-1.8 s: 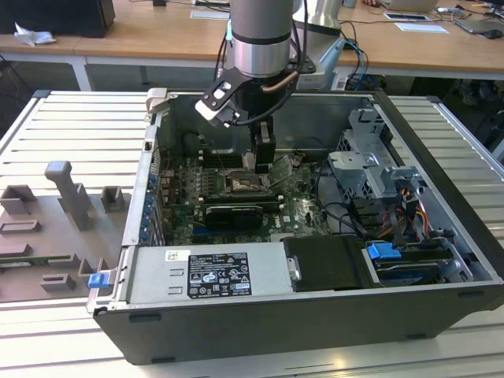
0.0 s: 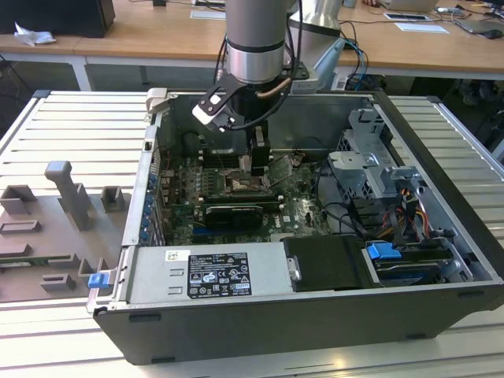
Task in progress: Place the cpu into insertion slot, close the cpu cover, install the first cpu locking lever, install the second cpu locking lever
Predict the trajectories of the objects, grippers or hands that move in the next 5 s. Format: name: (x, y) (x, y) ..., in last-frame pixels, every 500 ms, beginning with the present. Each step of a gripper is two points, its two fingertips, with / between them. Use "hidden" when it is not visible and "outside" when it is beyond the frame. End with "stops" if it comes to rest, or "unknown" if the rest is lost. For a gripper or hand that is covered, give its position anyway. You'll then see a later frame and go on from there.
silver square CPU: (252, 164) (251, 168) (250, 172) (250, 174) (249, 176) (248, 177) stops
gripper: (257, 176)/(254, 159) (255, 181)/(252, 164) (255, 184)/(252, 168) (254, 186)/(252, 169) (253, 187)/(251, 171) (252, 188)/(249, 171) stops

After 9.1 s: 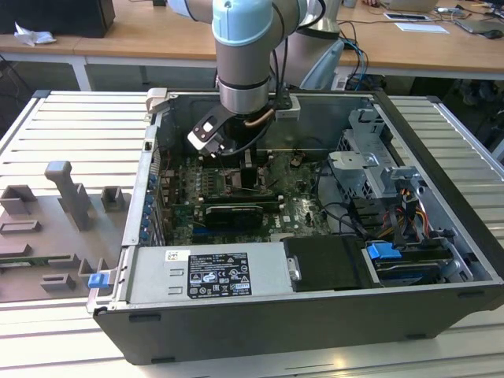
gripper: (248, 190)/(246, 171) (248, 187)/(246, 168) (248, 183)/(247, 170) (248, 176)/(248, 176) (248, 175)/(248, 175) (248, 175)/(248, 175) (249, 174)/(249, 174) (251, 174)/(251, 174) (251, 173)/(251, 172) (251, 167)/(251, 167) (252, 165)/(252, 164)

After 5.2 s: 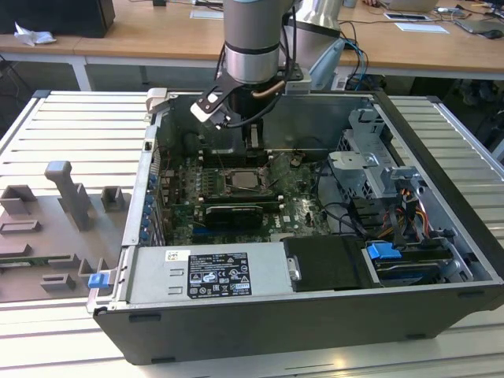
gripper: (252, 164)/(252, 164) (252, 164)/(252, 164) (252, 163)/(252, 162) (252, 157)/(252, 157) (253, 151)/(253, 151) (255, 148)/(255, 147) (259, 148)/(259, 148) (261, 148)/(261, 148) (263, 148)/(263, 148) (266, 148)/(266, 148) (272, 150)/(272, 150)

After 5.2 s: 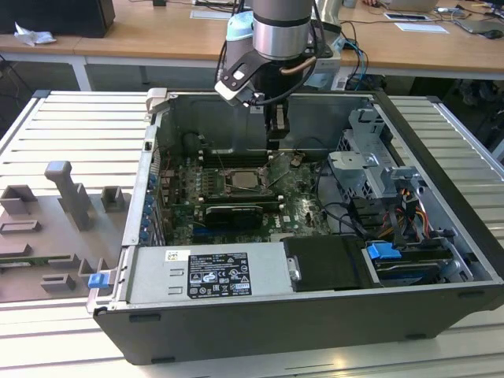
gripper: (273, 150)/(273, 150) (275, 150)/(275, 150) (277, 150)/(277, 150) (279, 150)/(279, 150) (281, 150)/(281, 150) (284, 150)/(284, 150) (287, 150)/(287, 149) (290, 150)/(290, 149) (292, 150)/(292, 149) (297, 150)/(297, 150) (298, 153)/(298, 153)

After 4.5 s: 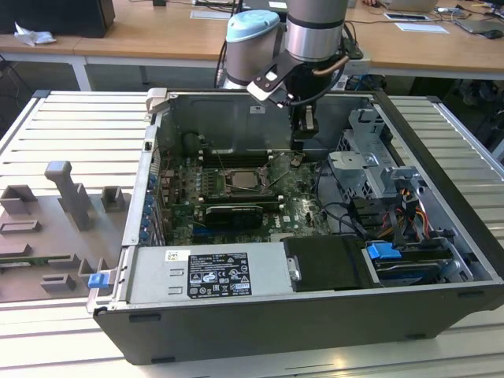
metal CPU socket cover: (276, 169) (276, 169) (276, 169) (276, 169) (274, 169) (271, 168) (270, 167) (269, 167) stops
gripper: (297, 150)/(297, 150) (298, 153)/(298, 153) (298, 157)/(297, 157) (297, 162)/(297, 162) (293, 163)/(293, 163) (289, 163)/(289, 163) (288, 163)/(288, 163) (286, 163)/(286, 163) (284, 163)/(284, 163) stops

